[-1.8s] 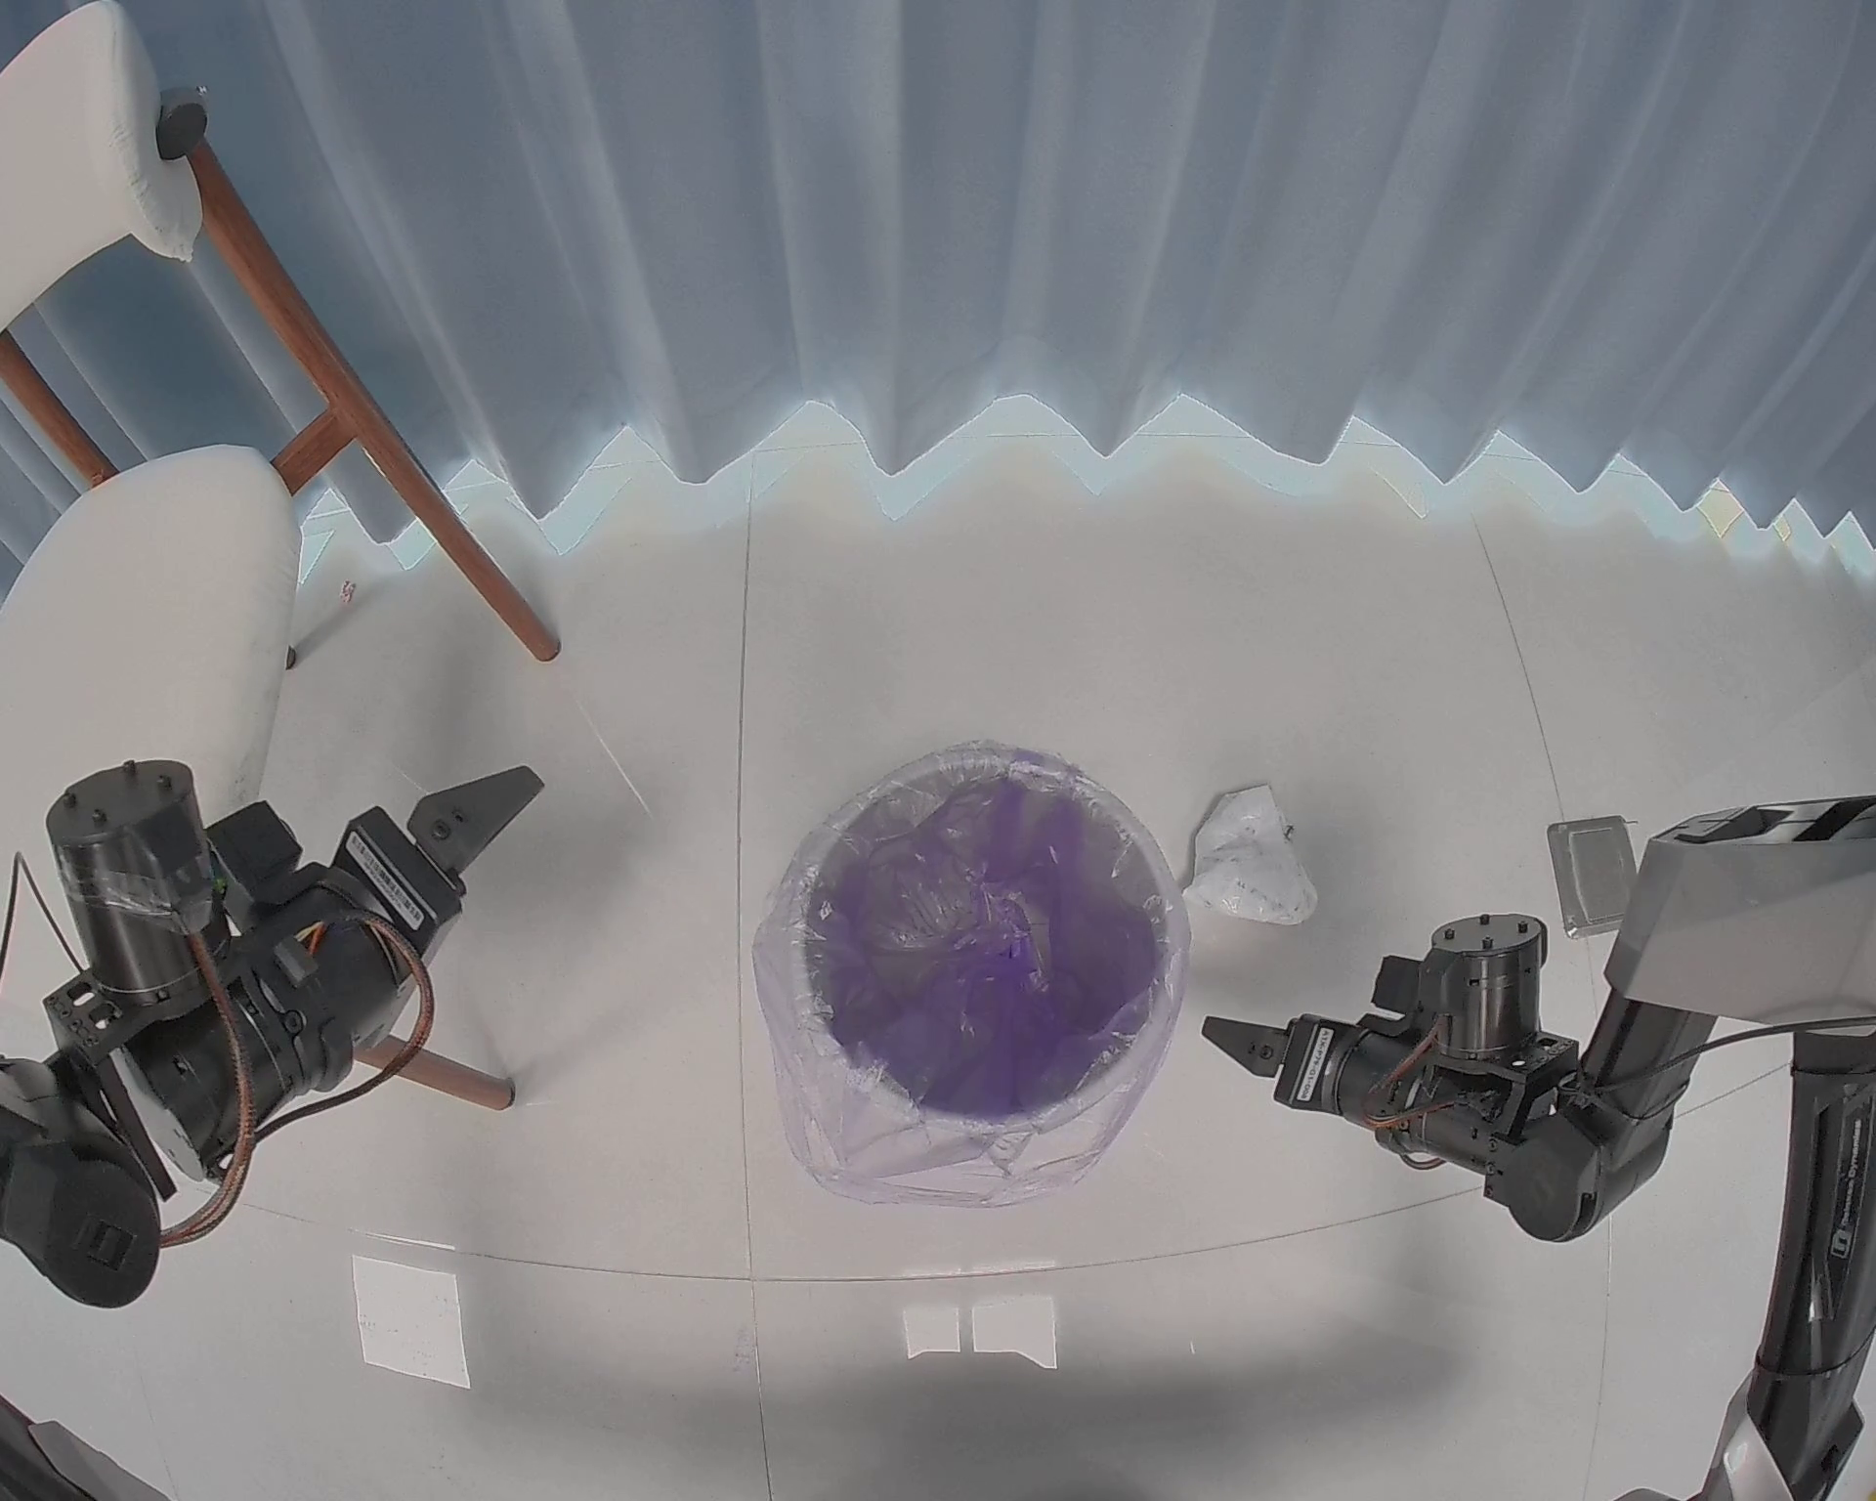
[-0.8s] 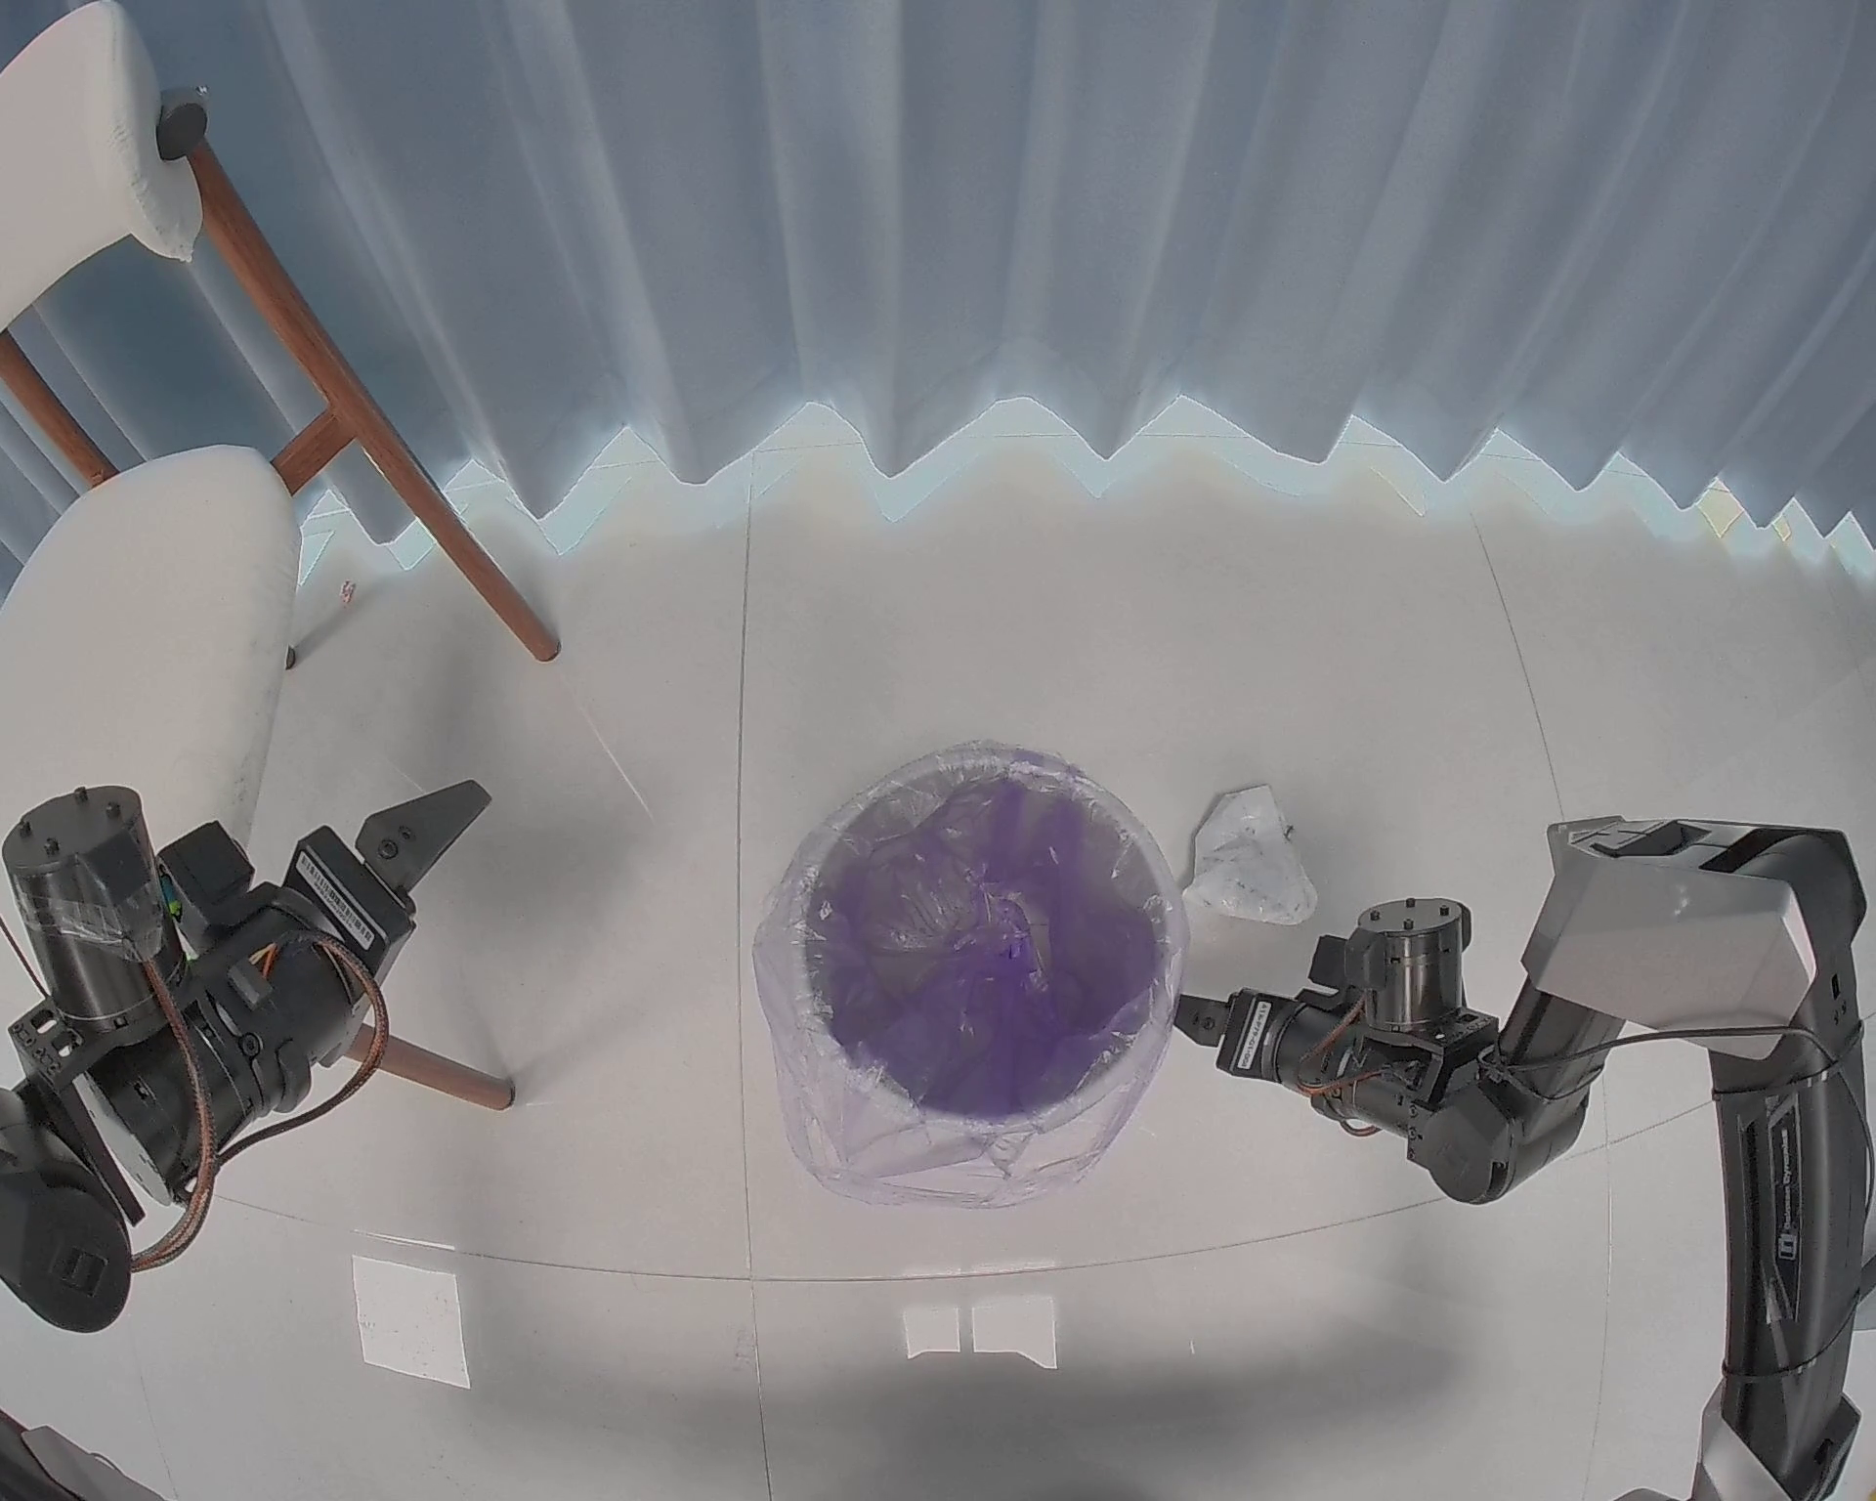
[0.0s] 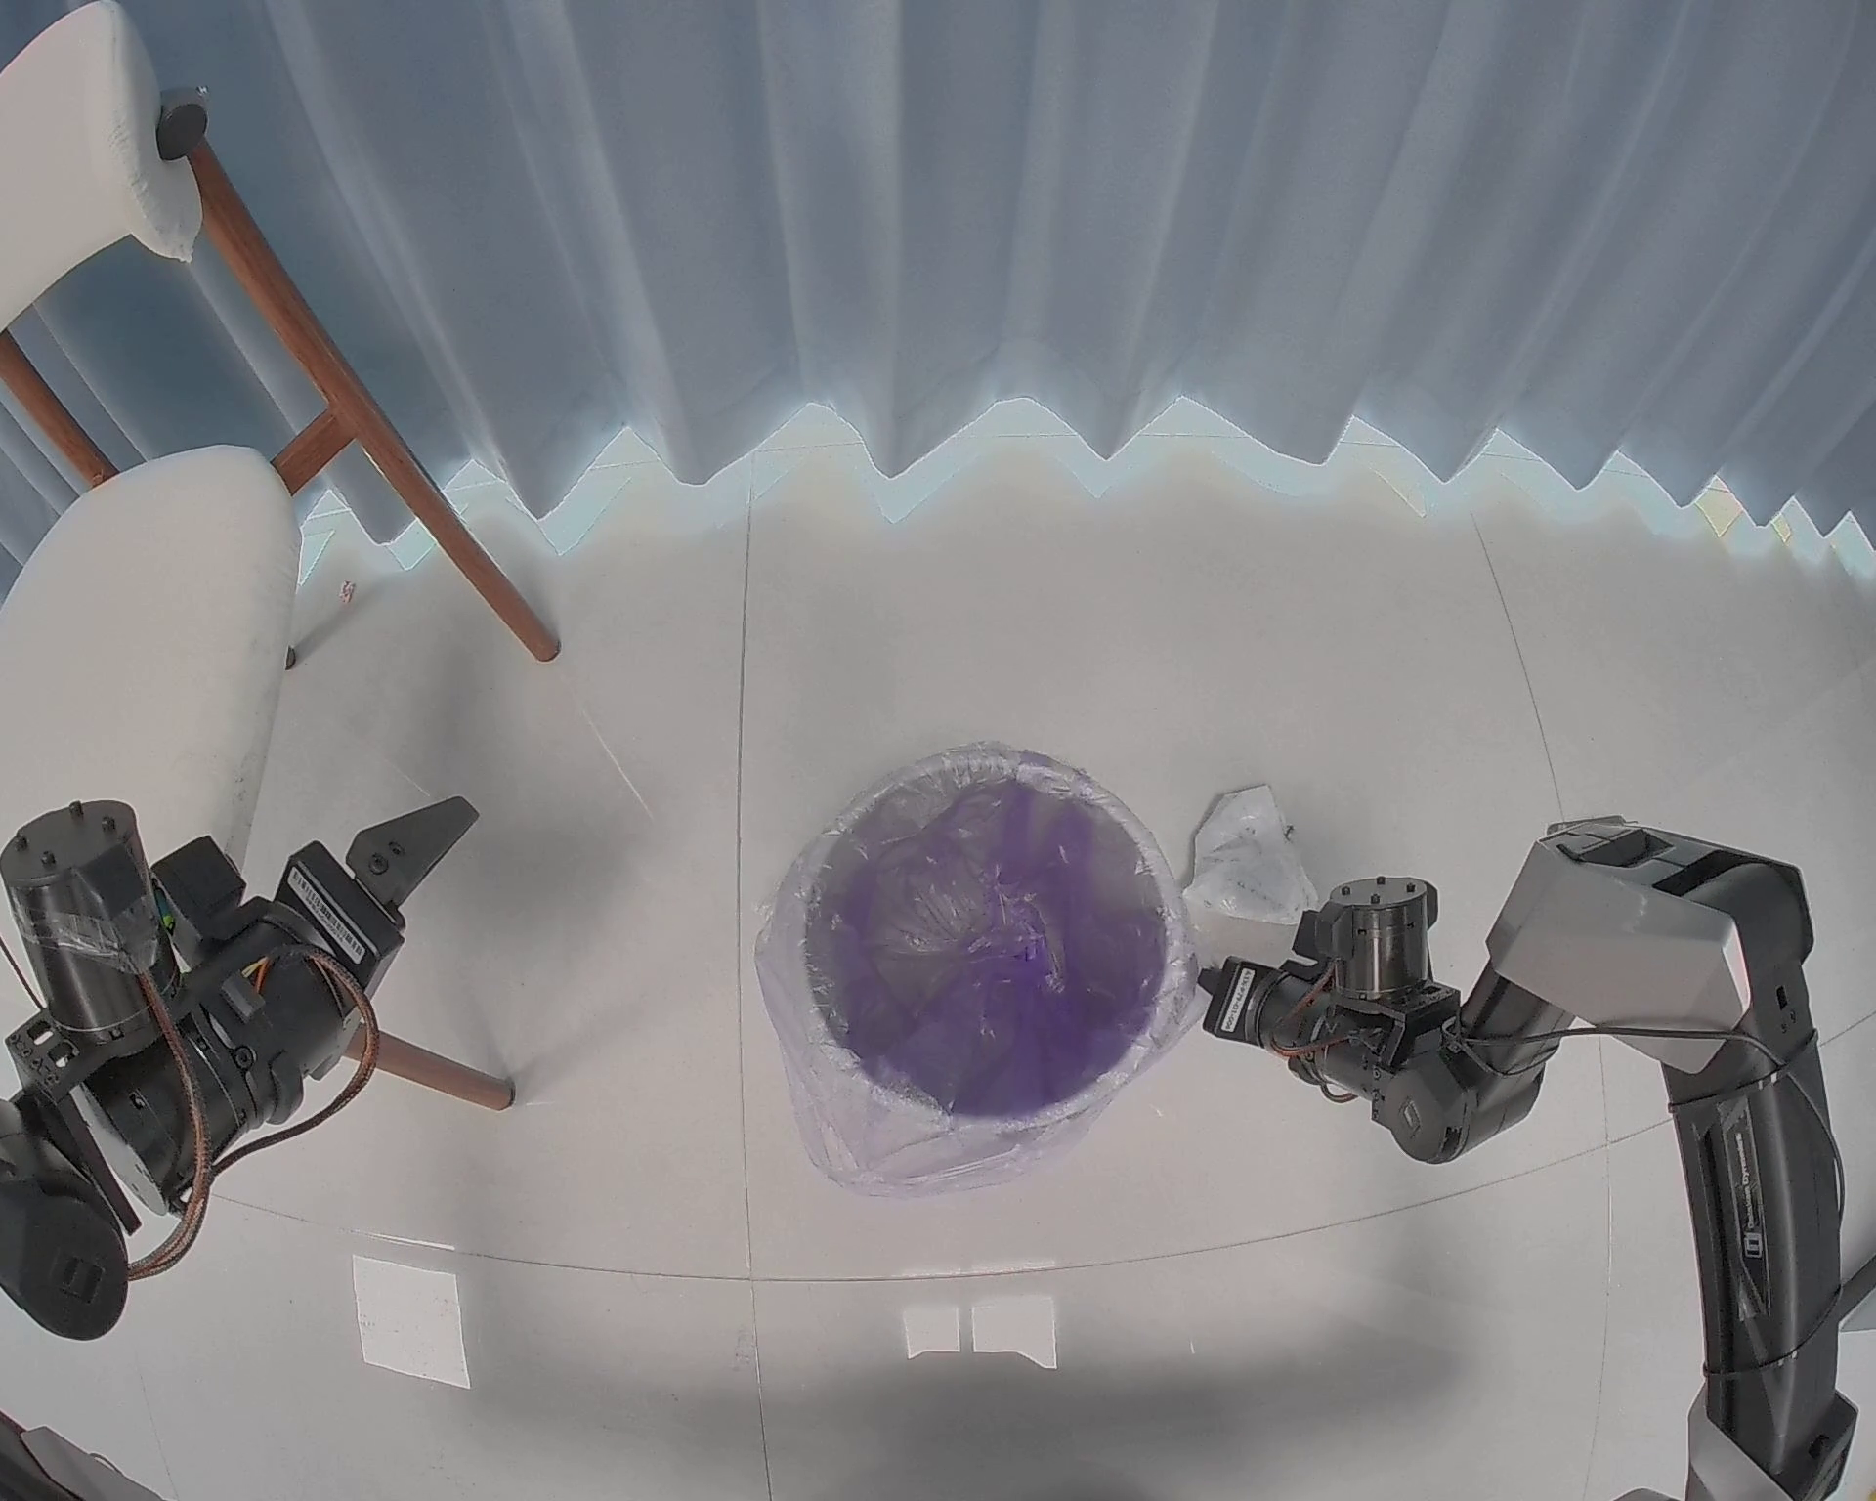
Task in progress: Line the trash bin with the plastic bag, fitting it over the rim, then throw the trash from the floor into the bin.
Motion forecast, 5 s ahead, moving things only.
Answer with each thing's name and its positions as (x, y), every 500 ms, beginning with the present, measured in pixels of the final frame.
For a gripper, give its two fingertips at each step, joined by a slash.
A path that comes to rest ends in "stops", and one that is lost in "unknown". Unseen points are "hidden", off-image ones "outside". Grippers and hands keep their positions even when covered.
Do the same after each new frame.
robot's left gripper: (400, 933)/(469, 814) (390, 951)/(459, 833) (355, 942)/(428, 834) (284, 920)/(357, 822) (241, 888)/(323, 811) (241, 897)/(329, 839) (259, 881)/(352, 826) (256, 883)/(350, 826) (241, 901)/(334, 843) (225, 916)/(315, 859) (215, 916)/(304, 858)
robot's right gripper: (1208, 982)/(1213, 983) (1198, 985)/(1246, 998) (1253, 1018)/(1353, 1052) (1517, 885)/(1604, 942) (1613, 932)/(1696, 985) (1522, 985)/(1610, 1031) (1343, 959)/(1447, 1004) (1155, 985)/(1284, 1028) (1078, 1009)/(1192, 1097) (1039, 990)/(1139, 1100) (1059, 1026)/(1109, 1082)

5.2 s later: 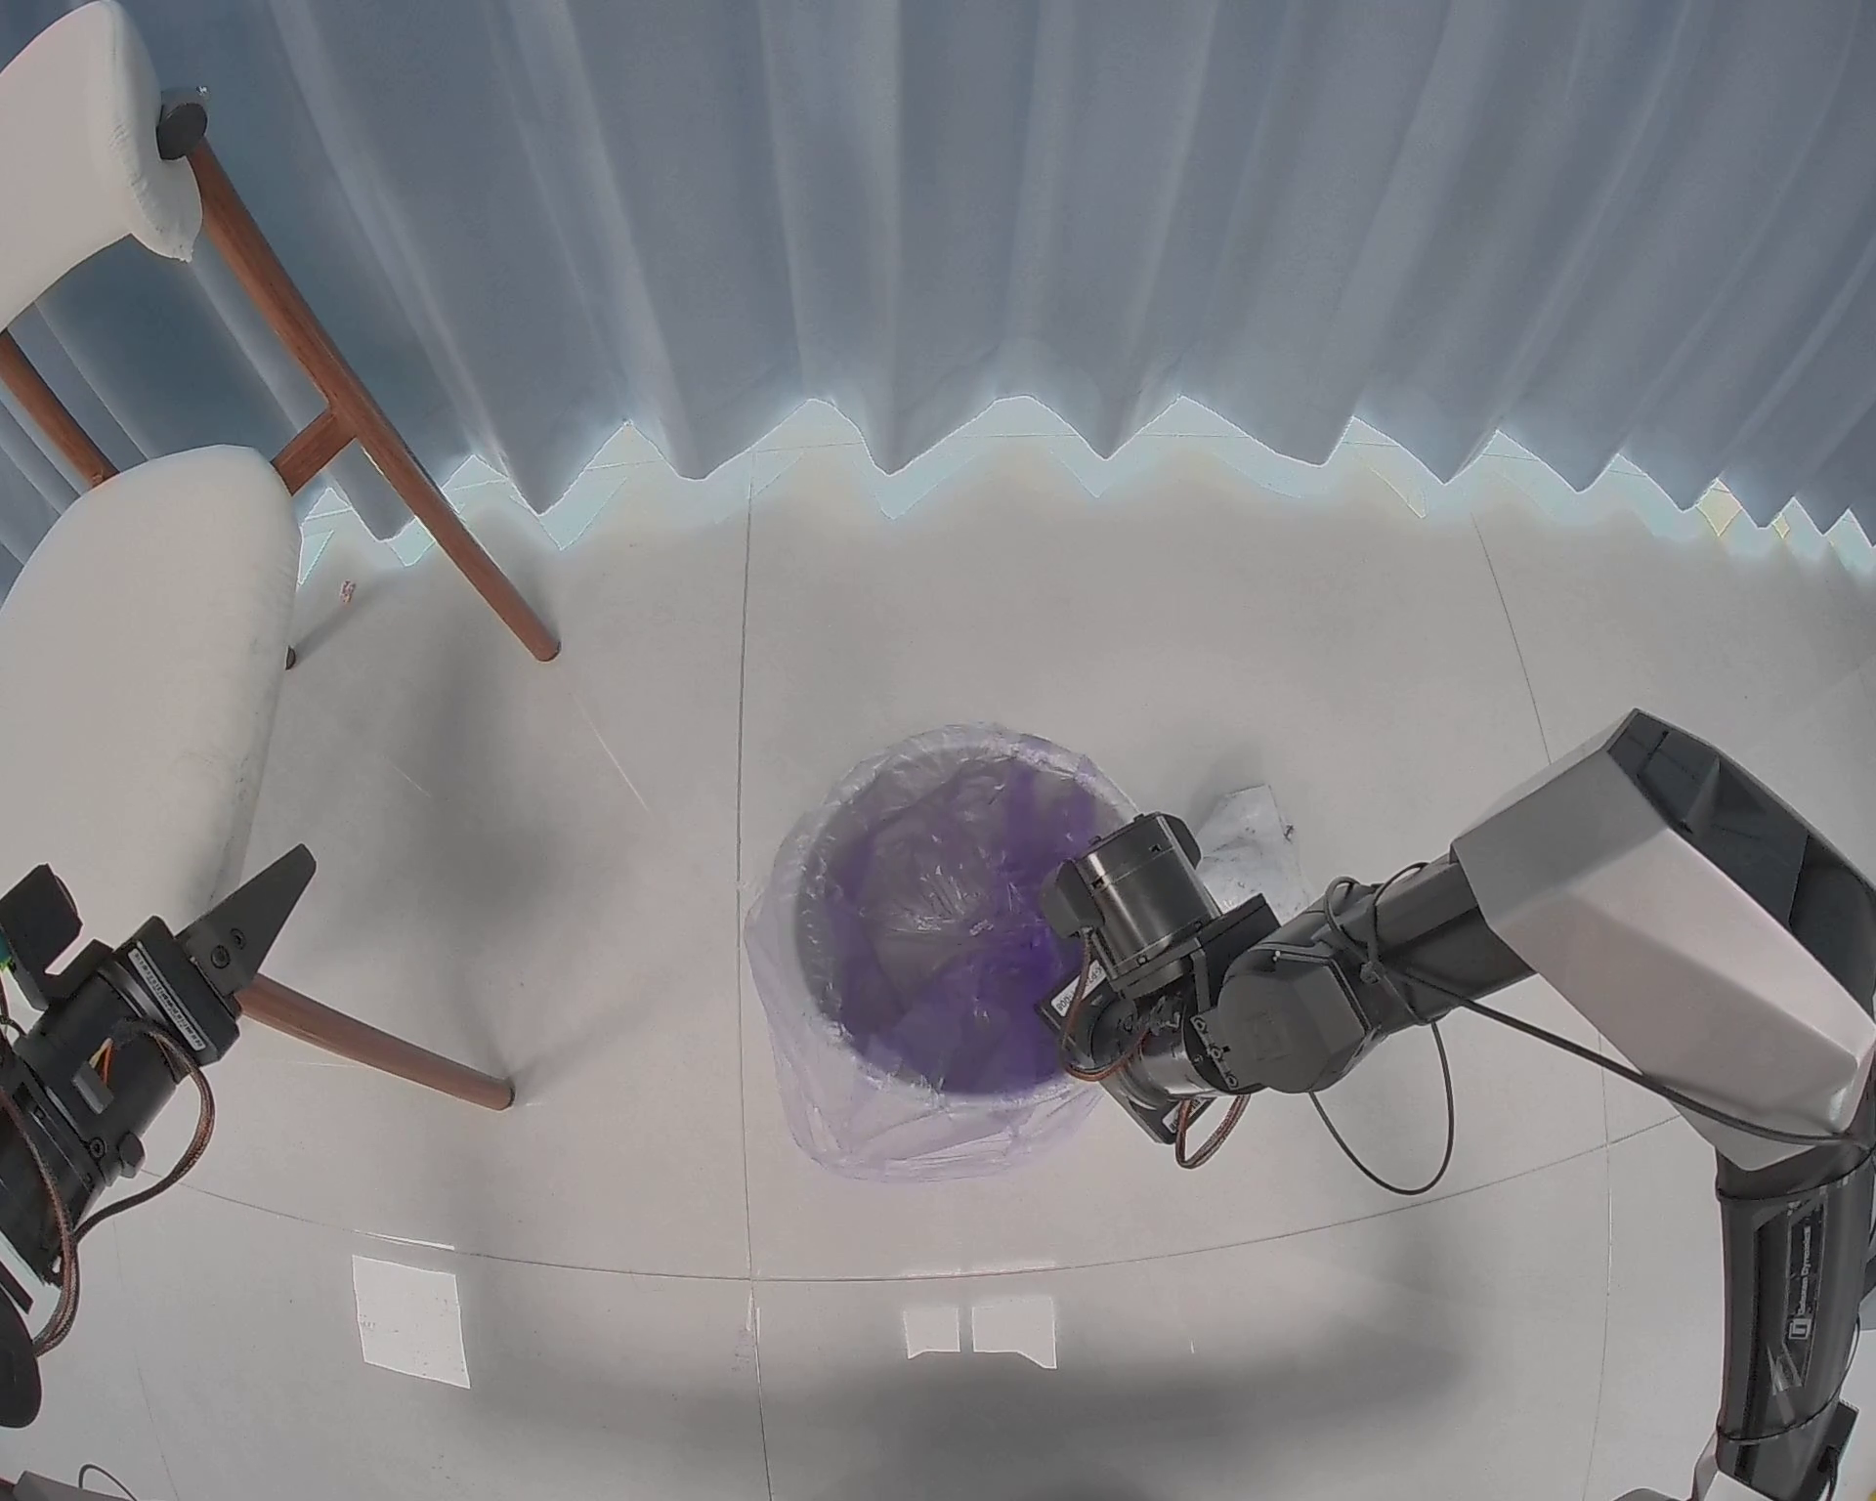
round trash bin: (970, 923) (944, 967) (915, 1055) (941, 1121) (956, 1139) stops
purple plastic bag: (961, 947) (941, 988) (906, 1064) (937, 1123) (960, 1142) stops
robot's left gripper: (214, 918)/(304, 860) (215, 920)/(304, 862) (209, 919)/(297, 861) (204, 935)/(291, 878) (196, 937)/(282, 881) (246, 938)/(342, 909) (402, 1112)/(514, 1119) (549, 1151)/(659, 1211) (677, 1167)/(774, 1258) (685, 1122)/(763, 1228) (649, 1134)/(722, 1229)
robot's right gripper: (1080, 1049)/(1093, 1063) (1101, 1048)/(1119, 1056) (1071, 1041)/(1087, 1036) (1058, 1038)/(1072, 1027) (996, 1035)/(1101, 958) (1033, 938)/(1161, 908) (1329, 927)/(1440, 980) (1504, 955)/(1588, 1027) (1535, 930)/(1613, 1009) (1534, 939)/(1613, 1018) (1525, 956)/(1605, 1032)

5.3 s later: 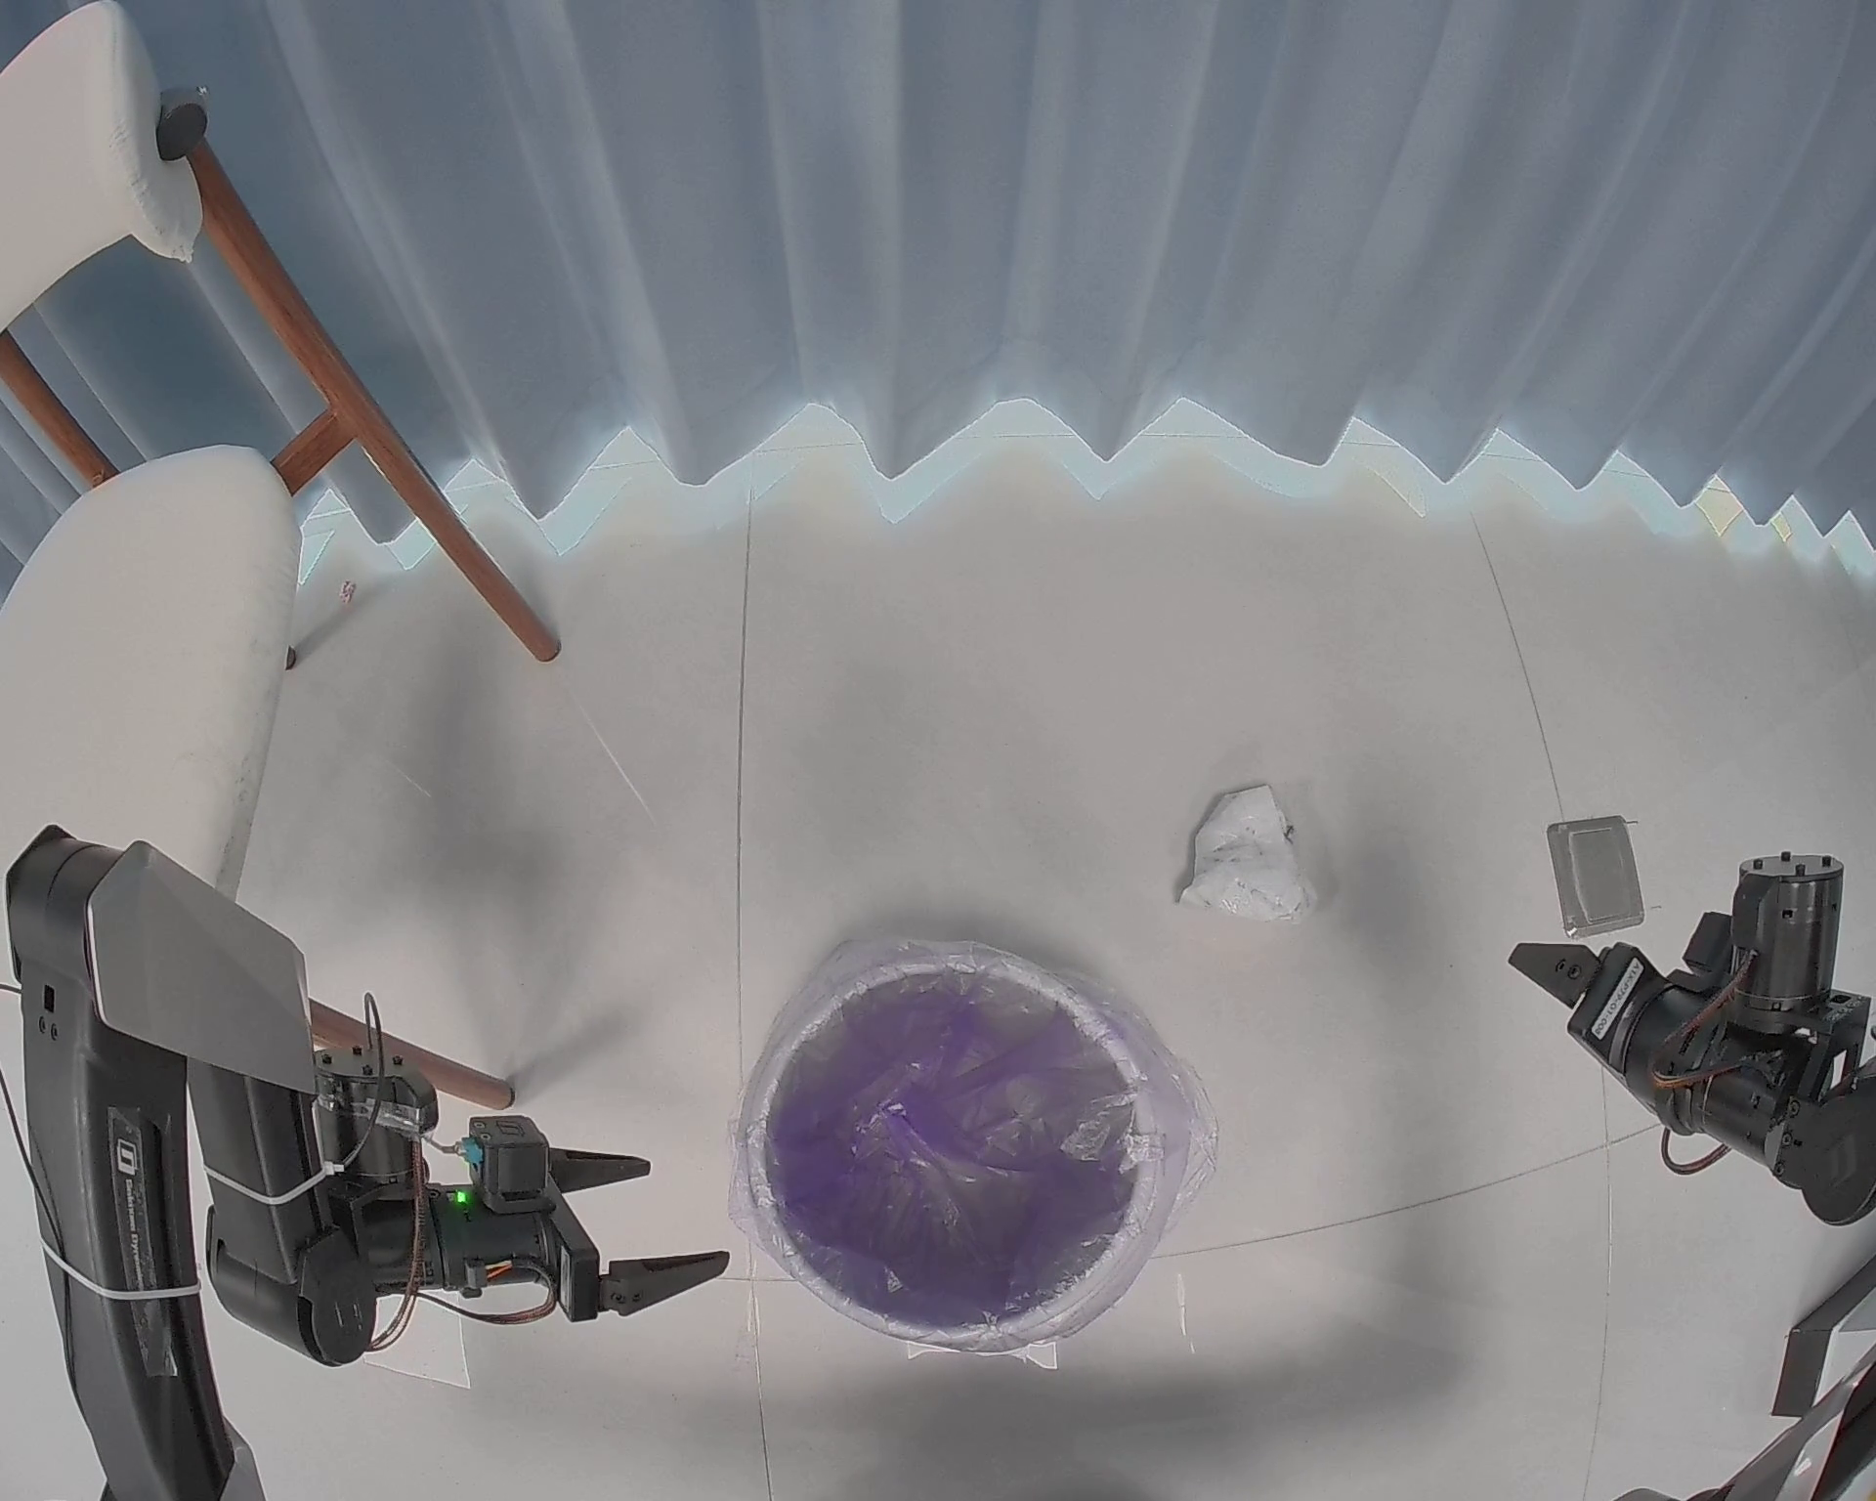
round trash bin: (958, 1140) (954, 1084) (950, 1010) (950, 992) stops
purple plastic bag: (964, 1143) (962, 1087) (959, 1015) stops
crumpled white trash: (1249, 859) (1239, 817) (1230, 767) stops
robot's left gripper: (648, 1168)/(721, 1257) (637, 1202)/(712, 1278) (643, 1208)/(720, 1296) (659, 1017)/(743, 1108) (713, 990)/(784, 1071) (746, 1044)/(750, 1049) (774, 1067)/(777, 1071) (689, 1044)/(768, 1137) (534, 992)/(622, 1103) (792, 910)/(901, 1075) (768, 812)/(919, 937)
robot's right gripper: (1520, 963)/(1602, 1038) (1517, 974)/(1599, 1048) (1516, 986)/(1598, 1058) (1513, 991)/(1596, 1063) (1511, 996)/(1594, 1068) (1511, 1015)/(1595, 1085) (1515, 1017)/(1600, 1087) (1517, 1031)/(1602, 1100) (1518, 1044)/(1602, 1112) (1520, 1085)/(1601, 1151) (1512, 1111)/(1590, 1177)

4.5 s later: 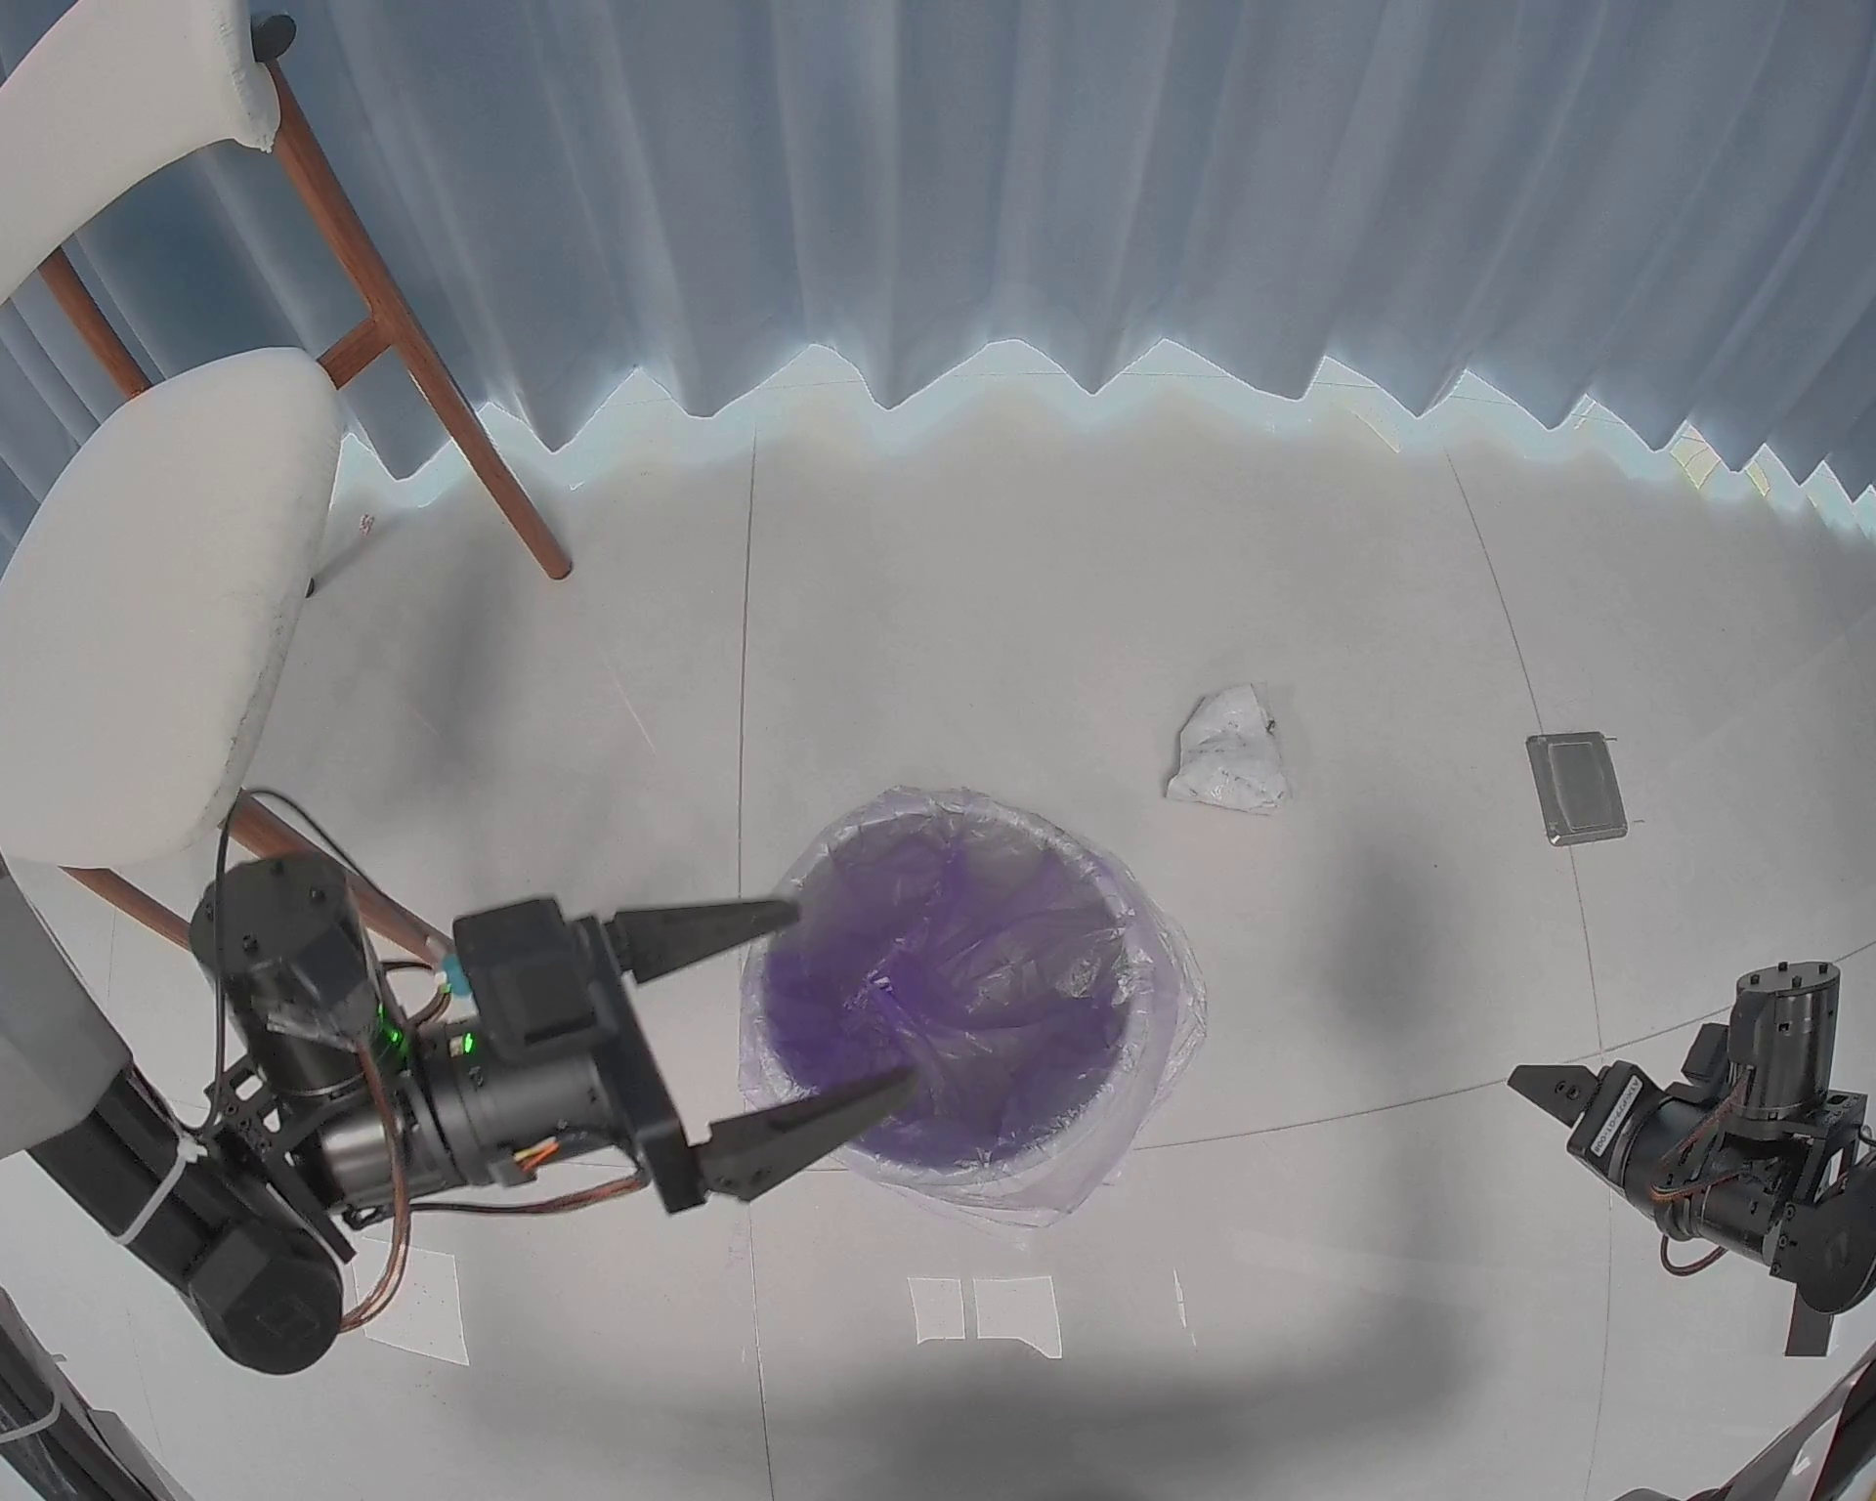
round trash bin: (950, 991) (950, 991) (950, 991) (951, 1021) (955, 1095) (958, 1170) stops
purple plastic bag: (964, 1003) (964, 1003) (964, 1003) (965, 1031) (966, 1102) (967, 1173) stops
crumpled white trash: (1228, 756) (1228, 756) (1228, 756) (1232, 775) (1240, 823) (1249, 871) (1249, 871) (1259, 867) (1254, 933) (1233, 1046) (1213, 1160)
robot's left gripper: (792, 910)/(901, 1075) (768, 812)/(919, 937) (557, 1052)/(703, 1110) (466, 1014)/(594, 1044) (466, 1003)/(596, 1039) (444, 978)/(574, 1012) (375, 942)/(500, 964) (323, 932)/(446, 940) (309, 921)/(431, 932) (323, 918)/(454, 957) (324, 916)/(458, 975)
robot's right gripper: (1520, 1085)/(1601, 1151) (1512, 1111)/(1590, 1177) (1489, 987)/(1563, 1059) (1431, 945)/(1506, 1017) (1395, 902)/(1473, 971) (1339, 865)/(1425, 911) (1280, 874)/(1369, 899) (1278, 890)/(1295, 894) (1351, 839)/(1359, 843) (1428, 908)/(1436, 912) (1347, 1178)/(1356, 1175)

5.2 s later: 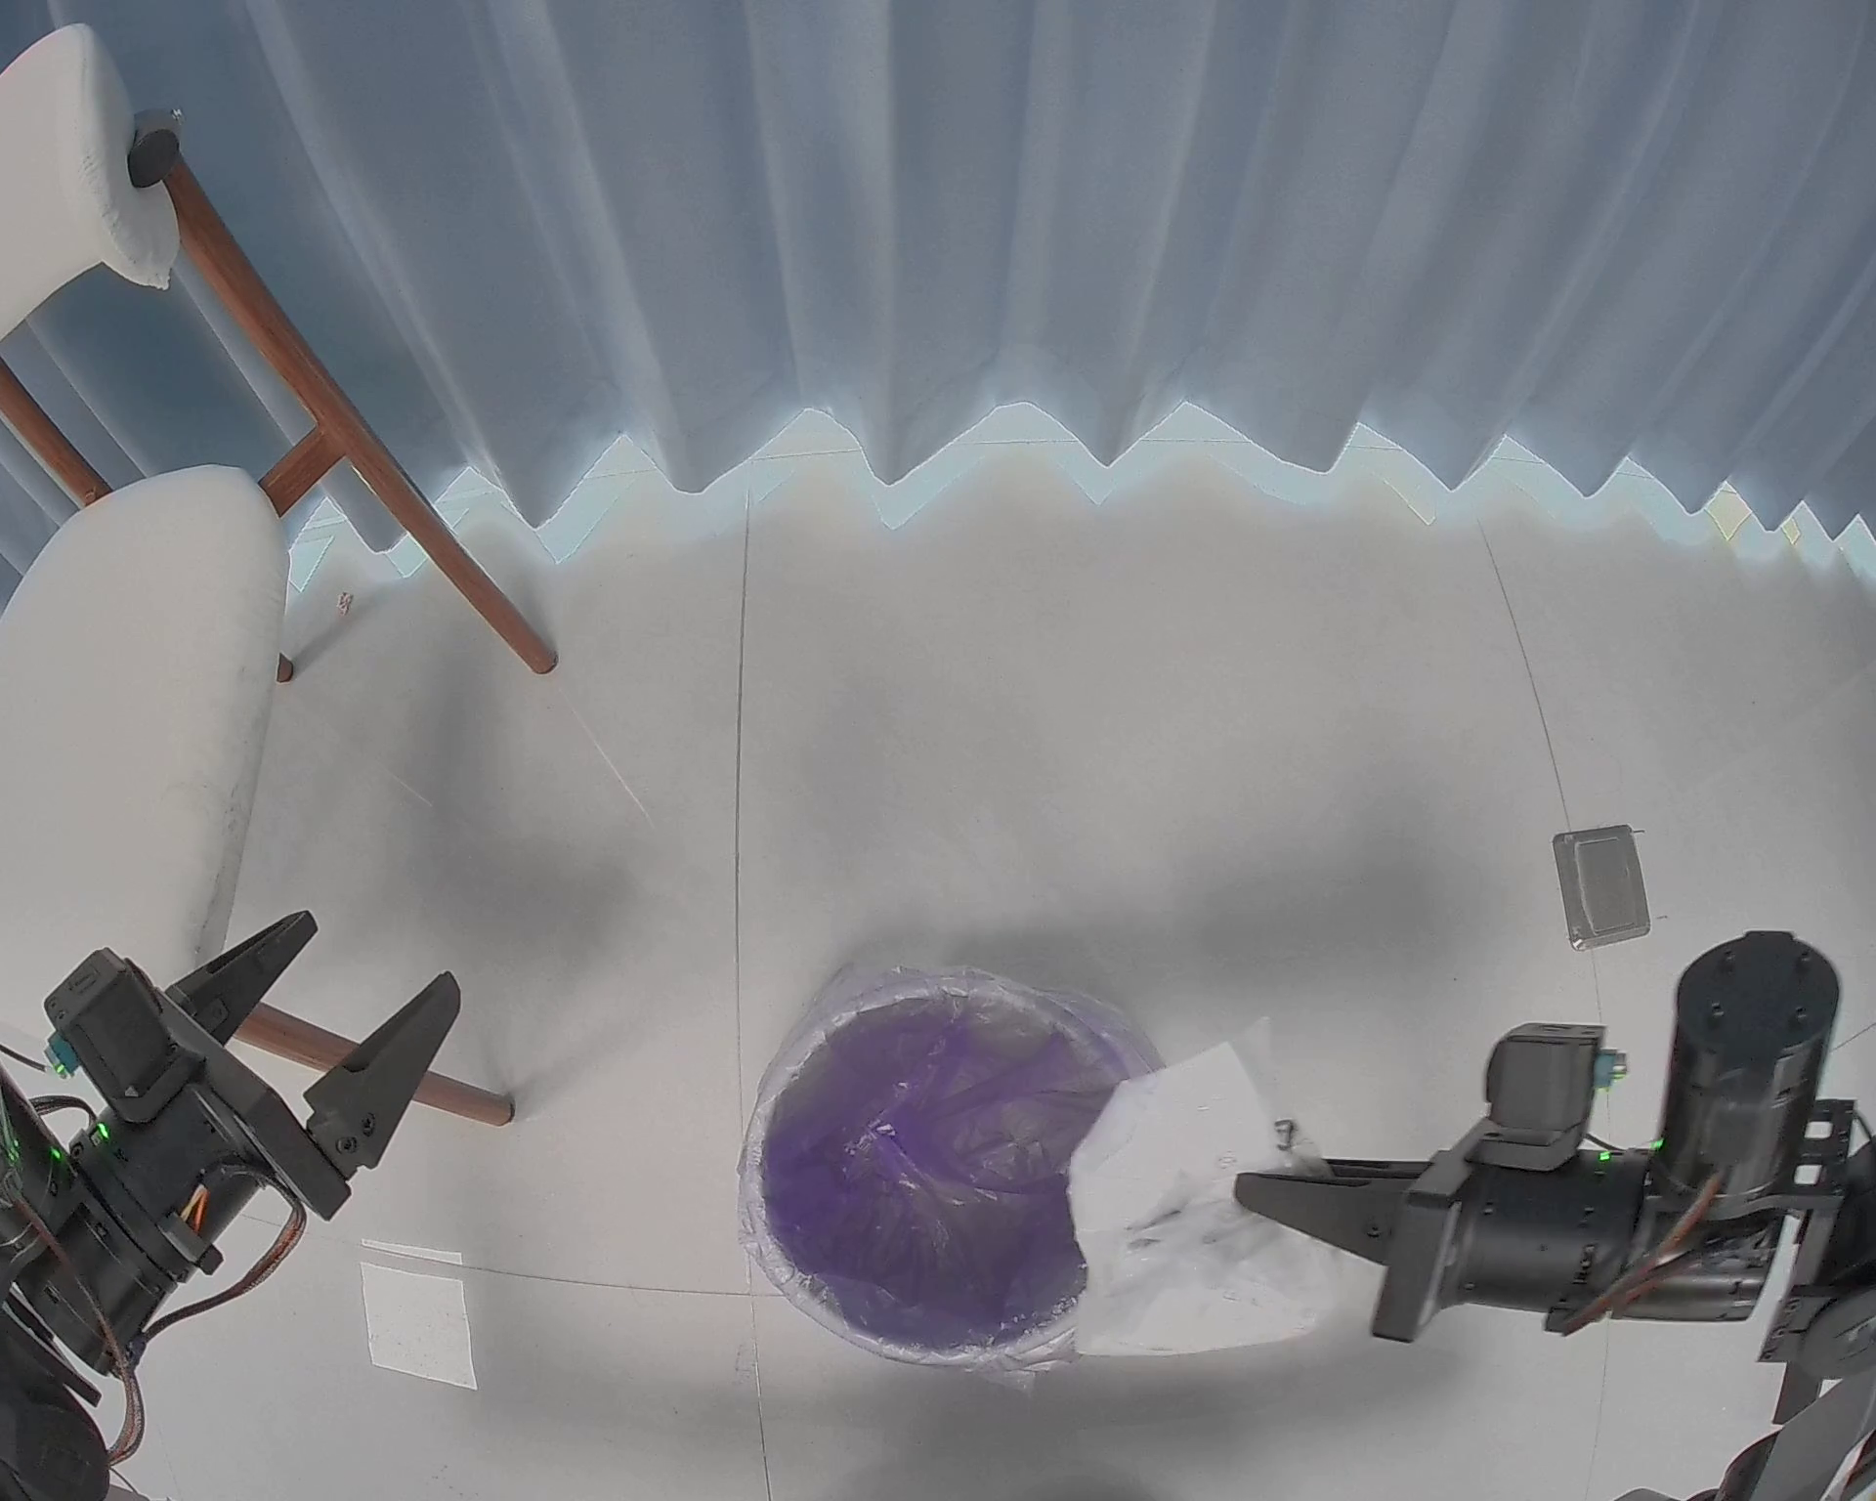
crumpled white trash: (1205, 1205) (1102, 1180) (1000, 1154) (964, 1149) stops
robot's left gripper: (309, 922)/(445, 987) (234, 901)/(372, 970) (207, 893)/(343, 955) (193, 890)/(330, 948) (192, 891)/(329, 948) (184, 898)/(320, 954) (117, 904)/(248, 954) (96, 981)/(219, 1060) (152, 1238)/(289, 1333) (54, 1247)/(173, 1278) (67, 1242)/(202, 1309)
robot's right gripper: (1252, 1192)/(1261, 1186) (1084, 1190)/(1096, 1185) (1028, 1146)/(1040, 1143) (1004, 1141)/(1016, 1137) (947, 1134)/(1083, 1093) (963, 1056)/(1109, 1019) (1347, 833)/(1476, 830) (1766, 825)/(1851, 823) (1809, 1167)/outside (1796, 1225)/outside (1798, 1224)/outside

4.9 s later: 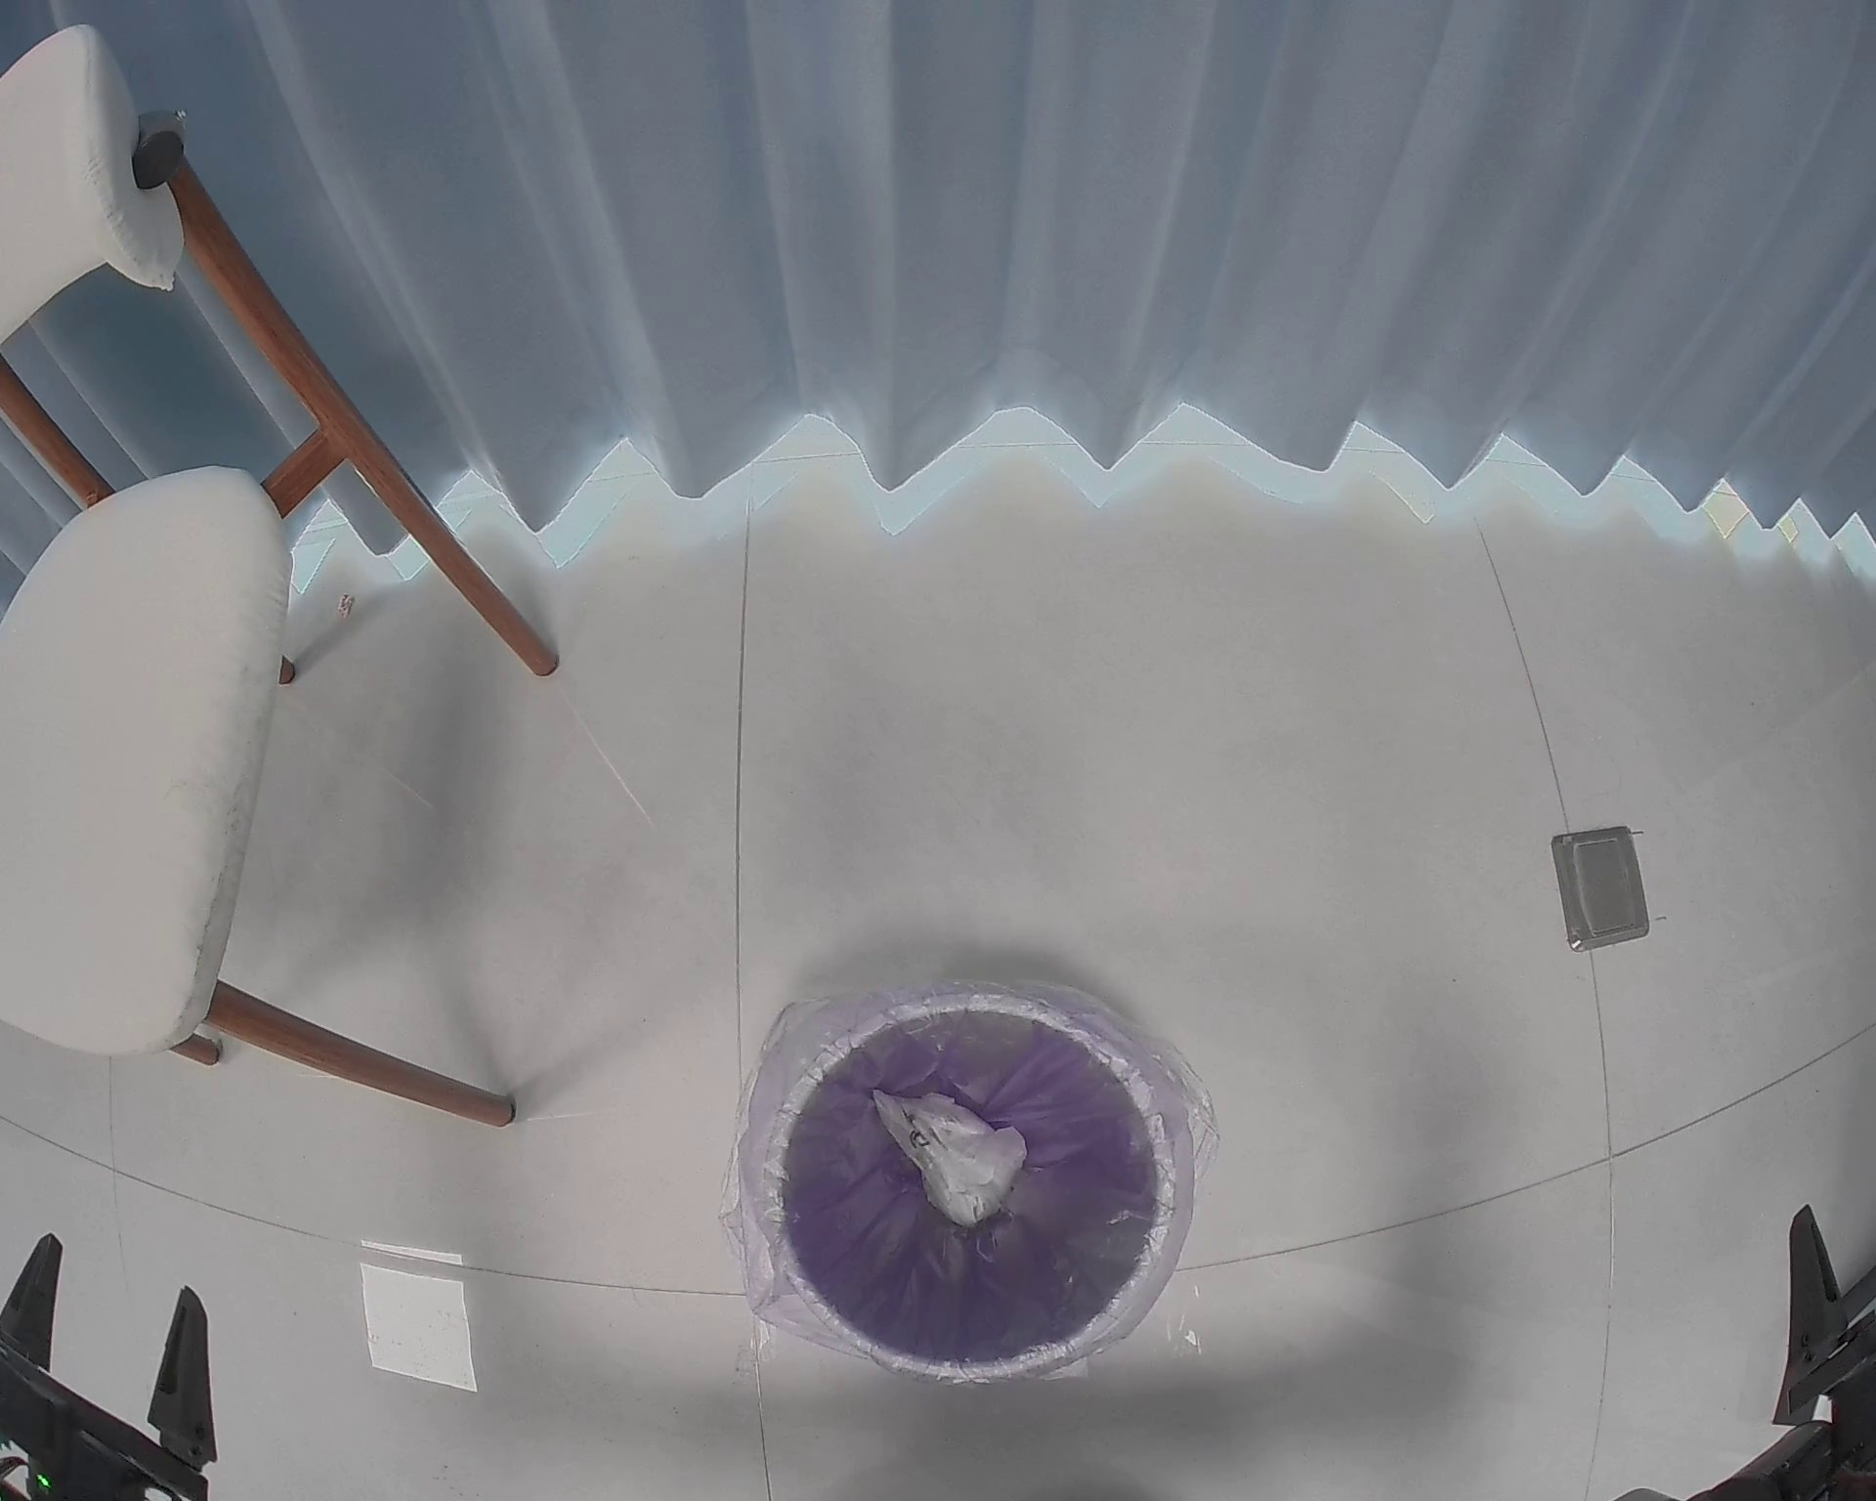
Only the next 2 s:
robot's left gripper: (56, 1241)/(189, 1296) (54, 1242)/(180, 1297) (73, 1247)/(211, 1323) (51, 1249)/(171, 1291) (92, 1262)/(225, 1335)
robot's right gripper: (1805, 1218)/outside (1775, 1247)/(1870, 1191) stops

